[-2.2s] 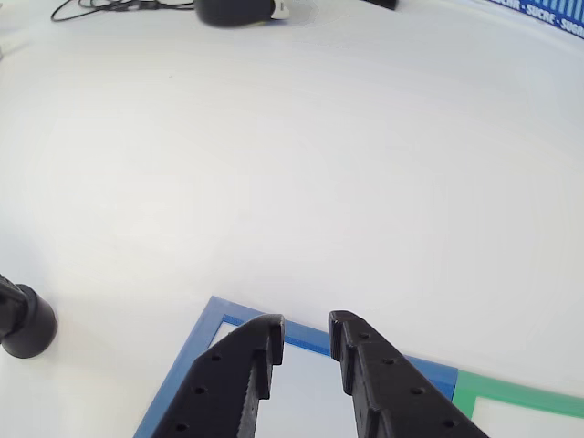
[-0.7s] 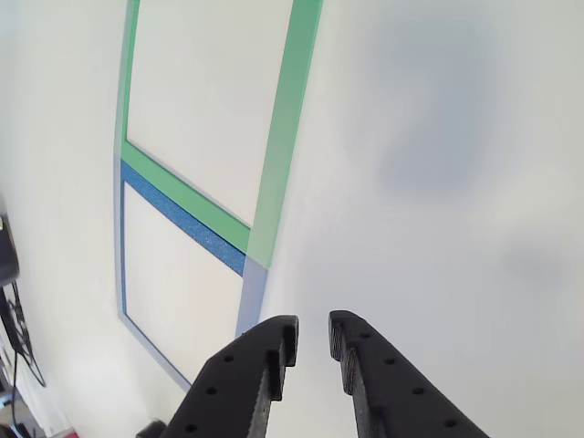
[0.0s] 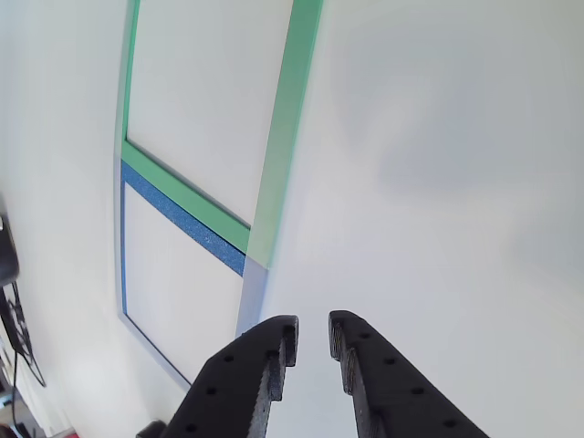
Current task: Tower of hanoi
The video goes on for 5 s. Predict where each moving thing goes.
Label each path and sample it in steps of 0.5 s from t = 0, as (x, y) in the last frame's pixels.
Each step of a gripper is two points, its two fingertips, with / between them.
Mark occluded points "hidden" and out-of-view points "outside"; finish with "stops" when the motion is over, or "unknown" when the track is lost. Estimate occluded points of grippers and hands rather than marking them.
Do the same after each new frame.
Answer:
blue cube: hidden hidden hidden hidden hidden hidden (419, 162) (331, 183) (243, 204) (211, 237) (220, 284)
green block: hidden hidden hidden hidden hidden hidden (412, 183) (329, 211) (247, 240) (218, 278) (226, 328)
black robot gripper: (296, 319)/(332, 316) (296, 319)/(332, 316) (296, 319)/(332, 316) (296, 319)/(332, 316) (296, 319)/(332, 316) (296, 319)/(332, 316) (282, 319)/(332, 316) (216, 319)/(332, 316) (149, 319)/(332, 316) (101, 322)/(332, 316) (90, 324)/(332, 316)

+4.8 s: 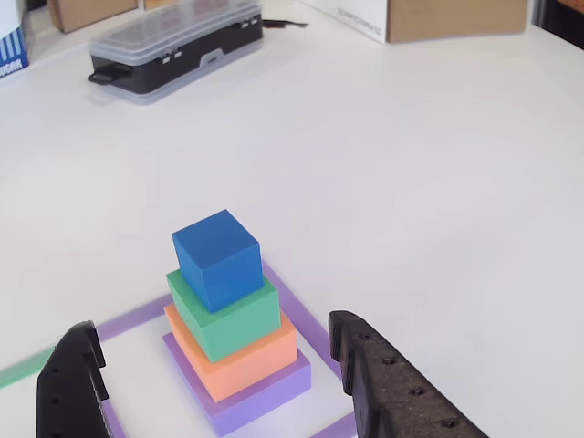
blue cube: (218, 261) (224, 319) (211, 340) (238, 345) (268, 346) (279, 346) (285, 342) stops
green block: (224, 305) (229, 363) (220, 386) (244, 391) (270, 390) (281, 390) (286, 387) (288, 360) (360, 184) (439, 153) (519, 156)
black robot gripper: (90, 324)/(332, 316) (90, 324)/(332, 316) (90, 324)/(332, 316) (99, 322)/(332, 316) (126, 319)/(332, 316) (201, 316)/(332, 316) (232, 316)/(334, 316) stops

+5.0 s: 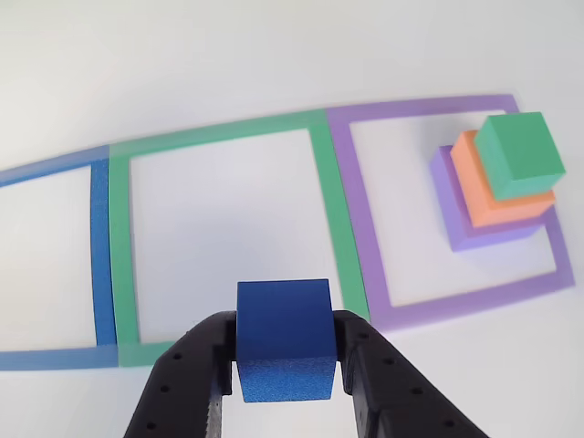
blue cube: (287, 340) (287, 340) (287, 340) (287, 340) (280, 335) (257, 323) (248, 339) (168, 244) (104, 263) hidden hidden
green block: (519, 156) hidden hidden hidden hidden hidden hidden (377, 149) (295, 165) (259, 208) (240, 258)
black robot gripper: (235, 316)/(335, 316) (235, 316)/(335, 316) (235, 316)/(335, 316) (235, 316)/(335, 316) (222, 316)/(334, 316) (174, 316)/(332, 316) (216, 315)/(332, 316) (279, 319)/(332, 316) (190, 316)/(332, 316) (136, 320)/(332, 316) (100, 325)/(332, 316)

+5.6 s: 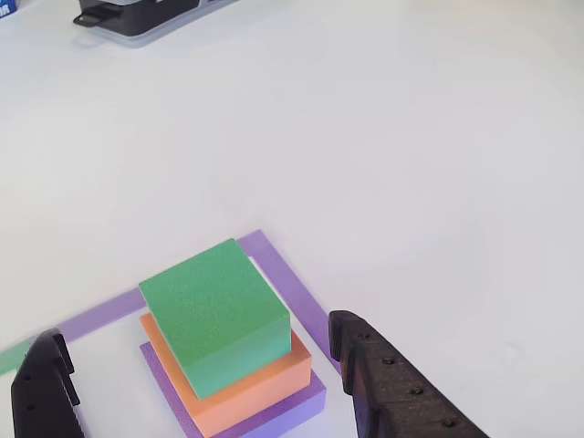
blue cube: hidden hidden hidden hidden hidden (125, 406) (234, 272) (310, 238) (350, 250) (475, 331) (560, 382)
green block: (217, 318) (235, 338) (253, 358) (262, 354) (267, 345) stops
black robot gripper: (57, 331)/(332, 316) (79, 327)/(332, 316) (101, 322)/(332, 316) (152, 318)/(333, 316) (200, 315)/(333, 316) stops

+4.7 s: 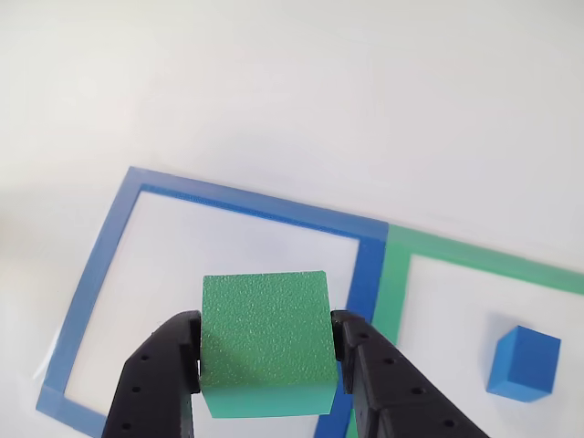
blue cube: (525, 364) (582, 394) hidden hidden (518, 429) (391, 289) (257, 164) (223, 235) (207, 311) (250, 386) (248, 360)
green block: (267, 345) (267, 345) (267, 345) (258, 353) (223, 395) (153, 298) (91, 192) hidden hidden hidden hidden
black robot gripper: (200, 315)/(333, 316) (200, 315)/(333, 316) (200, 315)/(333, 316) (144, 318)/(332, 316) (157, 316)/(332, 316) (228, 318)/(332, 316) (275, 319)/(332, 316) (189, 319)/(332, 316) (120, 319)/(332, 316) stops

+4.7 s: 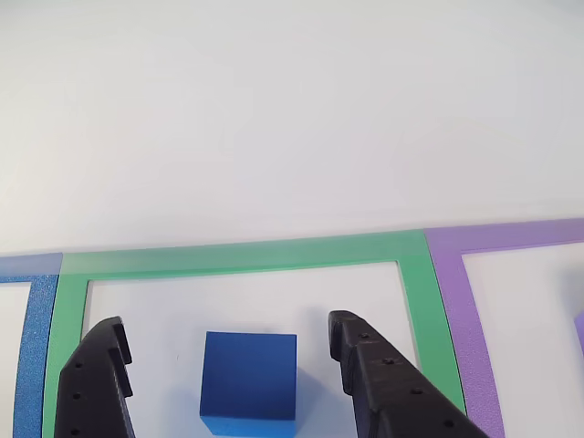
blue cube: (249, 385) (247, 344) (270, 321) (281, 319) stops
green block: hidden hidden hidden (2, 383) (73, 314) (191, 198) (249, 144) (267, 234) (274, 312) (272, 335) (280, 351)
black robot gripper: (120, 319)/(332, 316) (120, 319)/(332, 316) (216, 315)/(332, 316) (230, 315)/(335, 316) (235, 316)/(336, 316) stops

